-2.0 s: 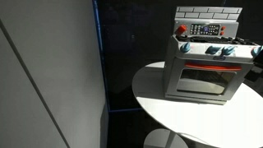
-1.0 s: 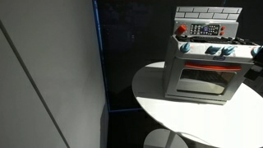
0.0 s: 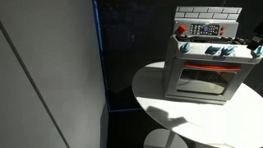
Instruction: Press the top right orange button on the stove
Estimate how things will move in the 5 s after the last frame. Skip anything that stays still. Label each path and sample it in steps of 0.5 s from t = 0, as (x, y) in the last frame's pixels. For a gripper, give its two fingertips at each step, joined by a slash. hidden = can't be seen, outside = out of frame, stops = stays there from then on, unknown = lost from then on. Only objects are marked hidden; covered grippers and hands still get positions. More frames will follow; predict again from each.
black robot gripper: (251, 49)/(261, 52) (254, 38)/(261, 41) (251, 31)/(261, 34) (245, 32)/(261, 34) (245, 31)/(261, 33) (244, 29)/(261, 31) (240, 25)/(261, 26) (232, 25)/(256, 25) (229, 26)/(252, 26) (227, 27)/(250, 26) (227, 28)/(250, 27)

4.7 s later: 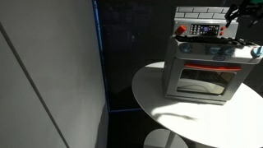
black robot gripper: (226, 27)/(249, 27) (228, 28)/(250, 28) (228, 29)/(250, 28) (227, 29)/(249, 29) (227, 29)/(249, 29) (225, 28)/(247, 29) (225, 29)/(246, 30) (224, 29)/(245, 30) (223, 29)/(244, 30) (223, 28)/(243, 30) (224, 27)/(245, 28)

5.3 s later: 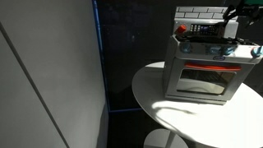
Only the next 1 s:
black robot gripper: (224, 27)/(246, 28) (235, 22)/(254, 23) (246, 16)/(261, 18)

